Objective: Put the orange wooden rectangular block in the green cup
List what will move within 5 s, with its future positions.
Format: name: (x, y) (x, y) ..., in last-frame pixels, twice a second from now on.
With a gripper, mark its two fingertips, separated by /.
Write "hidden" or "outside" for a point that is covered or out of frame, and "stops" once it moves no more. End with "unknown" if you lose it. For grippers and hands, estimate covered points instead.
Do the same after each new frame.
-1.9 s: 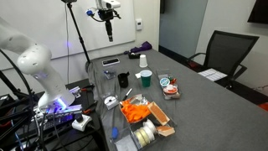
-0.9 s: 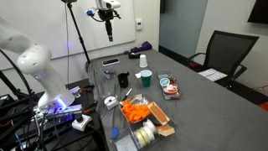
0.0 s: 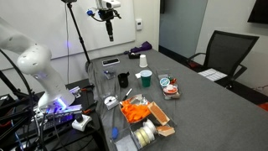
gripper: (112, 41)/(111, 37) (125, 47)/(123, 44) (135, 56)/(133, 53) (141, 61)/(138, 60) (145, 65)/(141, 64) (145, 67)/(142, 66) (148, 82)/(145, 79) (151, 90)/(148, 86) (154, 95)/(151, 92) (153, 100)/(148, 97) (154, 105)/(149, 102)

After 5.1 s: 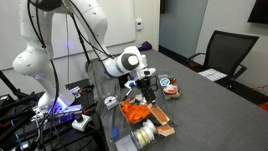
orange wooden rectangular block: (158, 113) (158, 113) (160, 113) (162, 113) (162, 112) (164, 105) (163, 96) (154, 90) (148, 82) (144, 69) (142, 61)
gripper: (155, 106)/(149, 103) (155, 107)/(149, 104) (157, 108)/(153, 106) (159, 107)/(157, 106) (159, 107)/(157, 106) (161, 100)/(159, 100) (160, 90)/(158, 90) (151, 87)/(150, 86) (145, 79)/(144, 77) (141, 66)/(140, 65) (139, 60)/(138, 58)

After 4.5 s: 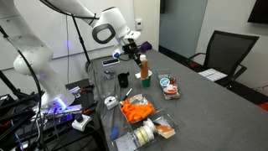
orange wooden rectangular block: (144, 70) (142, 61) (143, 63) (145, 67) (147, 72) (147, 77) (147, 78) stops
gripper: (142, 67)/(141, 65) (139, 60)/(138, 58) (140, 61)/(139, 59) (142, 65)/(142, 63) (145, 69)/(144, 67) (146, 74)/(145, 72) (145, 75)/(145, 73) (145, 76)/(144, 74) (145, 78)/(144, 75) (146, 79)/(143, 73) (146, 78)/(143, 72)

